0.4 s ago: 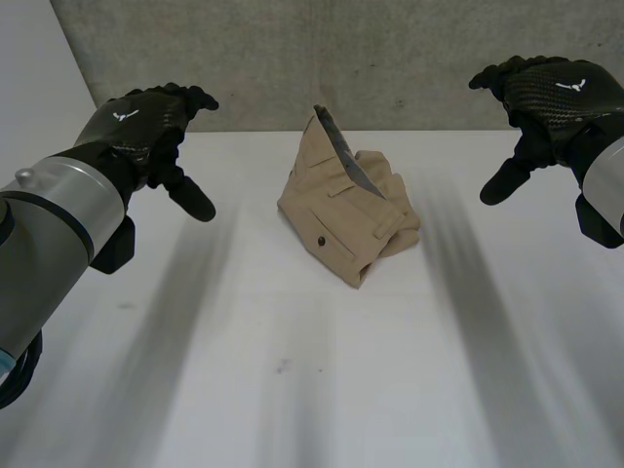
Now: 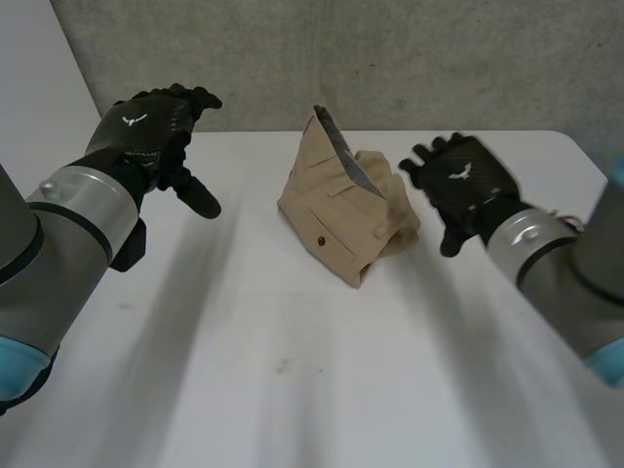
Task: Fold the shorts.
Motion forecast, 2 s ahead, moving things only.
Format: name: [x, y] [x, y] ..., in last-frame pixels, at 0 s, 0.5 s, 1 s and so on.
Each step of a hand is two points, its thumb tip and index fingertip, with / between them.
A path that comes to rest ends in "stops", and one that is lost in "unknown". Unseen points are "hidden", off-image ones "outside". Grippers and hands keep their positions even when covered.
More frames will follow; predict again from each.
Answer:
khaki shorts: [345, 205] [344, 205] [353, 194] [390, 252] [401, 284]
left black robot hand: [215, 213]/[219, 104] [221, 225]/[226, 123] [215, 213]/[219, 107] [223, 213]/[227, 100] [282, 307]/[285, 202]
right black robot hand: [448, 253]/[402, 165] [360, 205]/[353, 194] [343, 131]/[331, 113] [410, 87]/[401, 69] [413, 118]/[404, 97]

